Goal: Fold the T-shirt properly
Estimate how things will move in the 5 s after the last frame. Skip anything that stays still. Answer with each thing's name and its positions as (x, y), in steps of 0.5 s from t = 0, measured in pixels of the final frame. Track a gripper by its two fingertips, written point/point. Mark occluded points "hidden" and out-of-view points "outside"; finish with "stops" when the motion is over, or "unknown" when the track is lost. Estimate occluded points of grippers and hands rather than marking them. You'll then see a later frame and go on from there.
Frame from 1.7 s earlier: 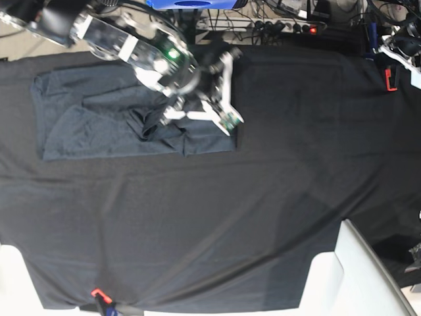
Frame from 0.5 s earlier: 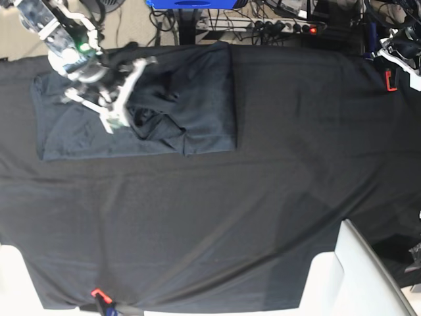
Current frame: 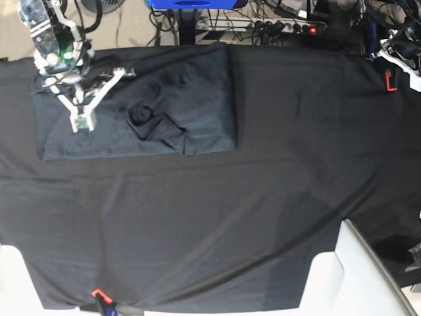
robot's right gripper: (101, 100)/(101, 100) (118, 93)/(104, 93) (167, 117)/(140, 127) (194, 112)/(192, 113) (187, 120)/(185, 121) (147, 140)/(145, 141) (130, 157)/(128, 158) (143, 121)/(124, 124) (149, 102)/(121, 106) (137, 94)/(136, 95) (133, 85)/(132, 85)

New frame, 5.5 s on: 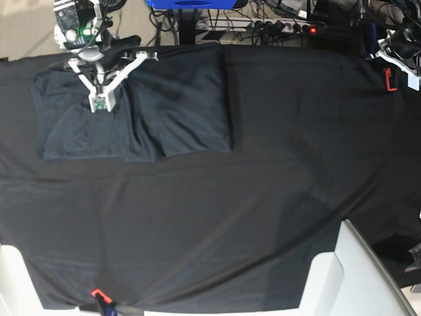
dark grey T-shirt: (137, 105) (137, 105) (137, 105) (137, 105) (137, 105) (137, 105) (138, 105) (140, 105) (143, 104) (150, 104) (160, 102)
robot's left gripper: (376, 70)/(376, 70) (377, 70)/(377, 70) (377, 70)/(377, 70) (375, 68)/(375, 68) (376, 71)/(375, 71) (371, 72)/(371, 73) (365, 72)/(365, 73) (369, 77)/(368, 77) (358, 75)/(357, 75) stops
robot's right gripper: (124, 86)/(124, 86) (133, 80)/(119, 80) (141, 150)/(118, 152) (138, 108)/(137, 108) (116, 130)/(115, 130) (24, 148)/(2, 140) (37, 113)/(23, 99) (72, 117)/(57, 108) (88, 112)/(79, 107) (89, 108)/(88, 108) (131, 111)/(129, 111)

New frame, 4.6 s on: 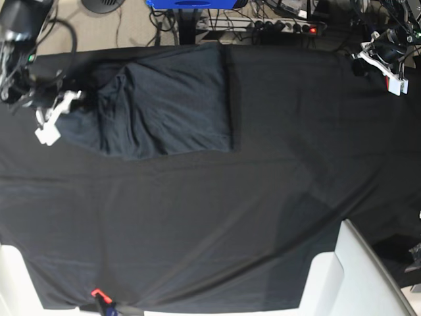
dark grey T-shirt: (151, 103) (162, 102) (173, 101) (183, 100) (189, 99) (190, 99) stops
robot's right gripper: (94, 108)/(93, 108) (143, 113)/(141, 113) (181, 114)/(179, 114) (196, 110)/(194, 110) (198, 107)/(195, 107) (225, 108)/(207, 111) (241, 94)/(223, 101) (269, 101)/(252, 115) (158, 118)/(157, 118) (158, 109)/(158, 109) (203, 121)/(203, 121)

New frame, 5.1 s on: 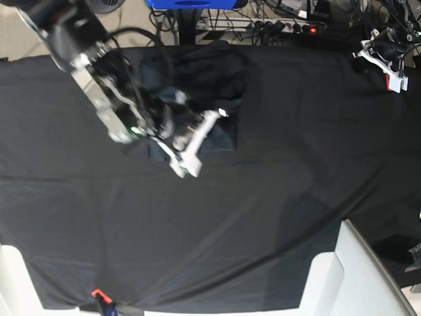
dark grey T-shirt: (193, 99) (196, 101) (196, 101) (194, 101) (194, 101) (192, 101) (187, 101) (185, 101) stops
robot's left gripper: (357, 71)/(357, 71) (357, 73)/(357, 73) (357, 74)/(357, 74) (357, 74)/(357, 74) (357, 74)/(357, 74) (357, 74)/(357, 74) (357, 74)/(357, 74) (357, 74)/(357, 74) (357, 72)/(357, 72) (356, 72)/(356, 72) (340, 76)/(340, 76)
robot's right gripper: (214, 128)/(213, 128) (229, 132)/(228, 132) (175, 78)/(174, 78) (183, 86)/(183, 86) (152, 94)/(151, 94) (160, 87)/(159, 87) (138, 86)/(138, 86) (154, 102)/(154, 102) (158, 148)/(157, 148) (145, 153)/(145, 153) (150, 171)/(150, 171)

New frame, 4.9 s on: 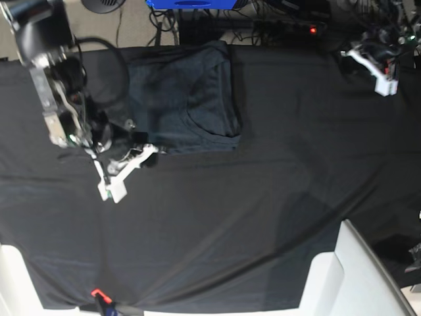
dark grey T-shirt: (184, 101) (184, 101) (184, 101) (184, 101) (183, 101) (183, 101) (195, 105) (199, 113) (202, 121) (187, 113) (173, 110)
robot's left gripper: (344, 73)/(344, 73) (305, 105)/(291, 100) (263, 103)/(236, 98) (234, 107)/(207, 103) (212, 103)/(196, 100) (206, 103)/(202, 103) (214, 109)/(210, 106) (213, 115)/(210, 110) (221, 135)/(219, 129) (213, 133)/(212, 127) (183, 137)/(184, 130)
robot's right gripper: (152, 168)/(152, 168) (126, 129)/(126, 129) (109, 118)/(109, 118) (99, 124)/(98, 124) (80, 121)/(79, 121) (80, 120)/(79, 120) (85, 119)/(84, 118) (89, 120)/(88, 120) (88, 120)/(87, 119) (74, 125)/(73, 124) (59, 129)/(59, 129)

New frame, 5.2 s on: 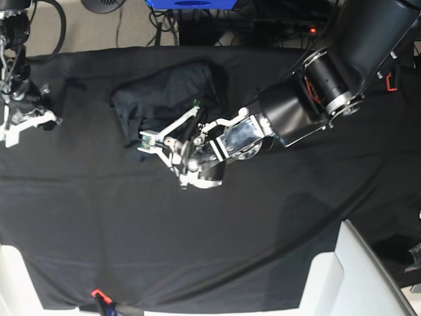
dark grey T-shirt: (170, 110) (166, 110) (162, 110) (159, 110) (157, 110) (159, 111) (161, 112) (162, 114) (162, 116) stops
robot's left gripper: (178, 137)/(179, 131) (167, 136)/(169, 130) (166, 138)/(168, 132) (159, 137)/(161, 131) (156, 135)/(158, 129) (160, 136)/(162, 130) (157, 153)/(166, 124) (160, 168)/(171, 133) (151, 185)/(163, 150) (163, 184)/(174, 148) (163, 188)/(175, 152)
robot's right gripper: (49, 131)/(49, 131) (81, 121)/(81, 121) (97, 111)/(96, 111) (102, 98)/(102, 98) (108, 94)/(108, 94) stops

